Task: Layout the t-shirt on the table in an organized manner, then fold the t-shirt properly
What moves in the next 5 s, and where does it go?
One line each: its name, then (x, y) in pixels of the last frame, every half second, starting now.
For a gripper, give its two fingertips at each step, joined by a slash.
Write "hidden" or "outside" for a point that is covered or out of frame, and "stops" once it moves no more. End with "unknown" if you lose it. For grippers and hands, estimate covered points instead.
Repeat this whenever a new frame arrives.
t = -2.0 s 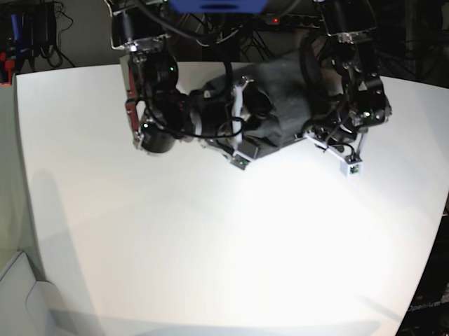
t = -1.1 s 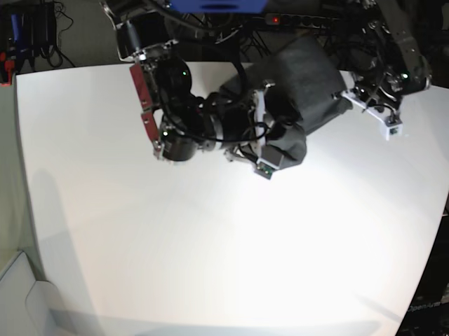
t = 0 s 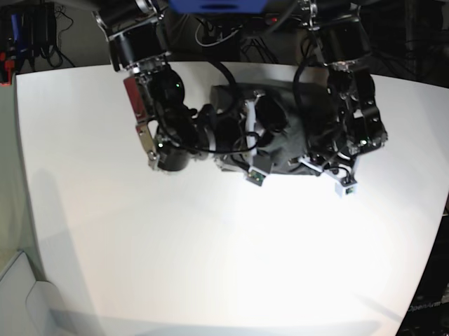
dark grey t-shirt: (272, 129) (272, 126) (279, 128) (287, 129) (293, 131) (295, 131) (295, 131) (296, 130) (295, 129) stops
robot's left gripper: (310, 160)/(310, 160) (325, 169)/(324, 169) (342, 132)/(342, 132) (332, 135)/(332, 135) (332, 131)/(332, 131) (333, 130)/(333, 130) (335, 128)/(335, 128) (348, 136)/(348, 136) (373, 135)/(373, 135) (384, 140)/(384, 140) (441, 128)/(440, 128)
robot's right gripper: (282, 124)/(279, 129) (283, 125)/(280, 131) (298, 142)/(294, 148) (310, 138)/(306, 144) (342, 134)/(339, 141) (340, 143)/(336, 151) (343, 136)/(333, 157) (350, 140)/(340, 161) (344, 137)/(334, 158) (345, 137)/(334, 157) (329, 163)/(316, 181)

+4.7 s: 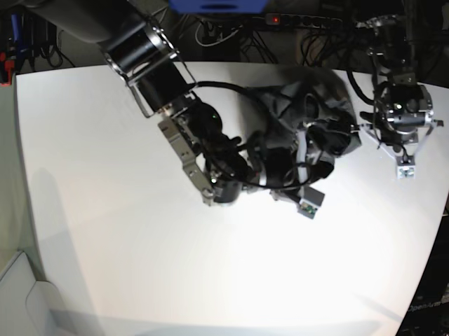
robot's left gripper: (395, 139)/(394, 139) (447, 109)/(447, 109) (428, 109)/(428, 109) (384, 131)/(384, 131) (389, 128)/(373, 123) (386, 118)/(359, 112) (384, 125)/(349, 126) (360, 124)/(328, 128) (337, 138)/(325, 139) (344, 172)/(329, 171) (348, 172)/(334, 172)
robot's right gripper: (342, 146)/(331, 166) (320, 159)/(308, 174) (315, 158)/(302, 171) (313, 127)/(302, 144) (305, 132)/(294, 151) (301, 134)/(291, 153) (300, 133)/(290, 153) (300, 133)/(289, 152) (298, 133)/(287, 153) (291, 134)/(280, 153) (291, 136)/(280, 155)

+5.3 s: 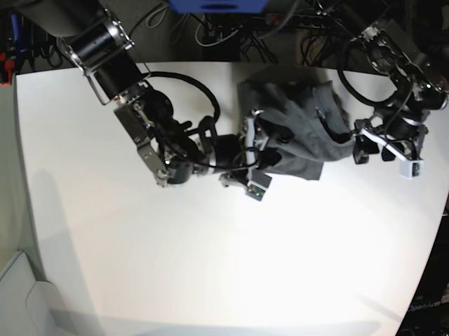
dark grey t-shirt: (290, 127) (290, 128) (288, 132) (287, 135) (286, 136) (286, 132) stops
robot's left gripper: (380, 159)/(356, 160) (358, 149)/(332, 151) (335, 162)/(333, 162) (317, 197)/(315, 197) (310, 188)/(308, 188) (320, 169)/(318, 169) (324, 170)/(315, 168) (374, 162)/(344, 164) (387, 130)/(379, 130) (340, 129)/(316, 128) (338, 116)/(318, 114)
robot's right gripper: (291, 136)/(280, 155) (291, 136)/(280, 155) (290, 135)/(280, 155) (291, 136)/(280, 156) (269, 153)/(257, 171) (269, 139)/(257, 156) (266, 141)/(259, 151) (265, 138)/(258, 148) (261, 143)/(254, 155) (267, 123)/(260, 135) (262, 118)/(255, 130)

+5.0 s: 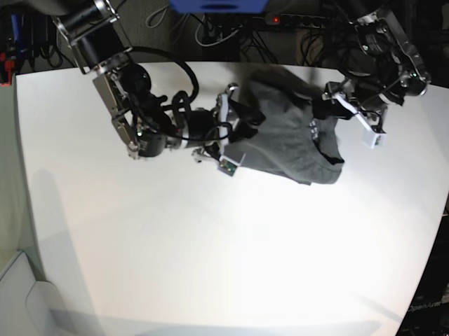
dark grey t-shirt: (284, 130) (284, 130) (283, 130) (283, 130) (282, 130) (282, 130) (282, 130) (283, 129) (283, 129) (280, 128) (267, 129)
robot's left gripper: (338, 116)/(318, 114) (363, 120)/(343, 118) (402, 113)/(383, 113) (391, 95)/(387, 95) (341, 89)/(341, 89) (333, 111)/(333, 111) (342, 100)/(342, 100) (381, 130)/(353, 122) (356, 141)/(330, 141) (324, 140)/(299, 136) (290, 139)/(286, 138)
robot's right gripper: (262, 118)/(255, 130) (253, 115)/(246, 125) (250, 114)/(243, 124) (238, 130)/(231, 140) (204, 142)/(203, 143) (194, 140)/(193, 141) (192, 142)/(191, 143) stops

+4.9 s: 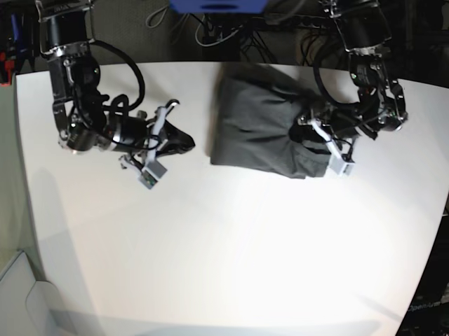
dark grey t-shirt: (272, 127) (249, 139) (220, 142) (211, 147) stops
robot's left gripper: (299, 137)/(292, 136) (274, 160)/(270, 157) (231, 168)/(229, 164) (209, 176)/(208, 171) (215, 201)/(208, 159) (226, 241)/(218, 194) (338, 230)/(307, 204) (386, 135)/(383, 134) (377, 42)/(374, 41) outside outside
robot's right gripper: (193, 146)/(192, 146) (186, 148)/(185, 149) (114, 176)/(113, 177) (111, 164)/(110, 164) (112, 163)/(111, 164) (113, 163)/(112, 163) (109, 146)/(108, 146) (68, 116)/(67, 116) (18, 46)/(17, 47) (64, 5)/(63, 5) outside

